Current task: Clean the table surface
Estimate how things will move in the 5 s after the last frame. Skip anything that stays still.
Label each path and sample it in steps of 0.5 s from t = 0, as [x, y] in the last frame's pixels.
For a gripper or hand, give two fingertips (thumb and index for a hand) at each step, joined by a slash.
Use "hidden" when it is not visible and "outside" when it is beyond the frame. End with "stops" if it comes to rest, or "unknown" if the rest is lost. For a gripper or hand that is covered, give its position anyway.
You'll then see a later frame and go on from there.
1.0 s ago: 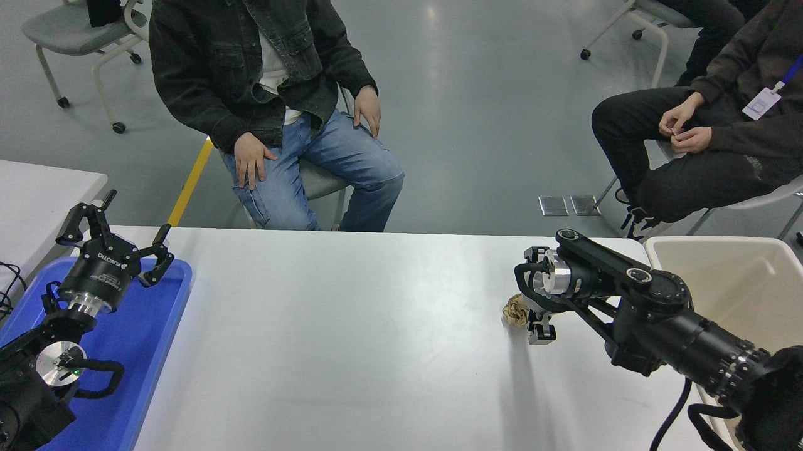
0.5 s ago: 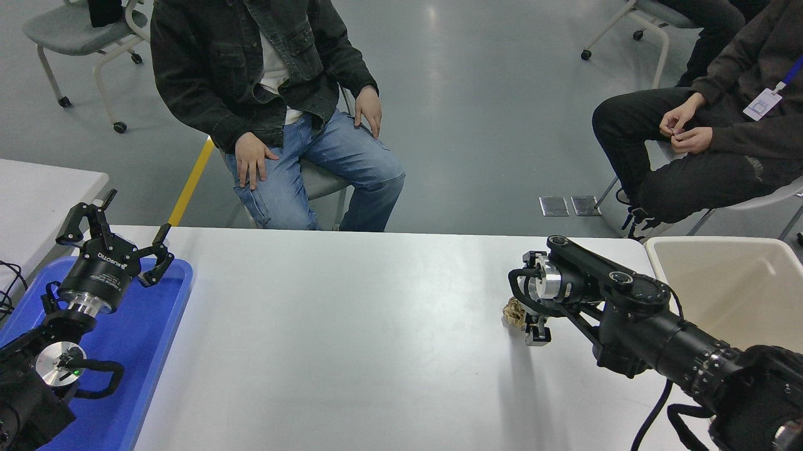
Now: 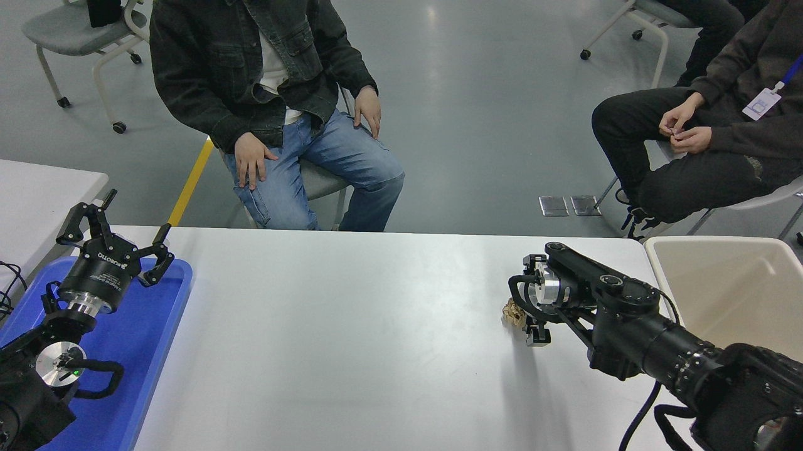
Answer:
crumpled brown paper ball: [518, 312] [518, 312] [518, 312] [511, 310] [503, 303] [518, 293] [561, 280] [621, 254] [682, 237] [752, 245] [786, 278]
left hand of person in jeans: [277, 158]/[262, 180] [277, 158]/[262, 180] [277, 158]/[262, 180] [277, 158]/[262, 180] [277, 158]/[262, 180] [277, 158]/[262, 180] [277, 158]/[262, 180] [277, 158]/[262, 180] [277, 158]/[262, 180] [280, 155]/[266, 178] [291, 157]/[279, 179]
robot's right gripper: [526, 276]/[527, 321] [526, 274]/[528, 317] [528, 281]/[533, 318] [528, 299]/[529, 303] [505, 297]/[505, 297] [524, 288]/[524, 288] [565, 273]/[565, 273] [631, 250]/[631, 250] [692, 229]/[692, 229] [775, 236]/[775, 236] outside

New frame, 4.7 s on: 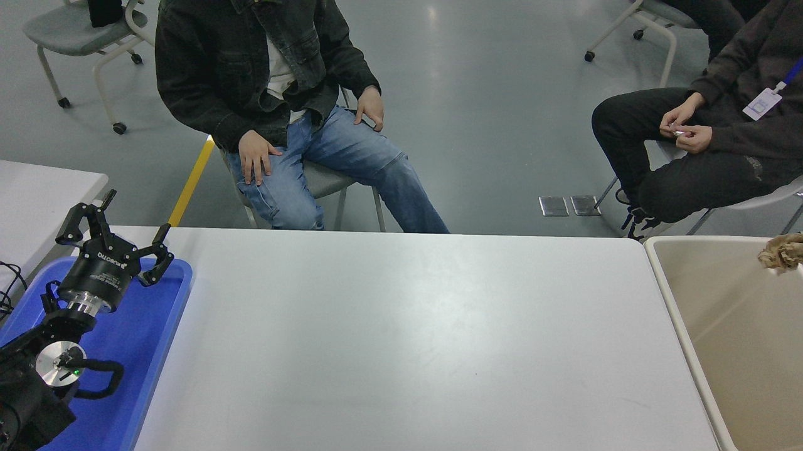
crumpled brown paper ball: [783, 253] [788, 294] [788, 326] [773, 331] [770, 332] [767, 326] [780, 309] hidden hidden hidden hidden
left hand of person in jeans: [281, 153]/[269, 177] [299, 159]/[286, 180] [336, 172]/[327, 192] [401, 183]/[398, 204] [430, 183]/[432, 208] [461, 183]/[468, 206] [484, 185]/[490, 209] [485, 185]/[492, 210] [486, 184]/[491, 208] [486, 189]/[490, 212] [501, 196]/[505, 219]
right hand of person in jeans: [356, 123]/[376, 132] [371, 125]/[388, 134] [405, 132]/[423, 137] [453, 132]/[469, 134] [462, 127]/[476, 129] [485, 124]/[495, 127] [504, 125]/[514, 129] [504, 125]/[514, 129] [501, 125]/[512, 129] [500, 126]/[511, 131] [520, 132]/[531, 137]
robot's right gripper: [802, 247]/[802, 247] outside outside [787, 322]/[787, 322] [782, 320]/[782, 320] [773, 313]/[773, 313] [766, 282]/outside [773, 289]/outside [784, 271]/outside [763, 246]/[779, 292] [701, 202]/[678, 245]

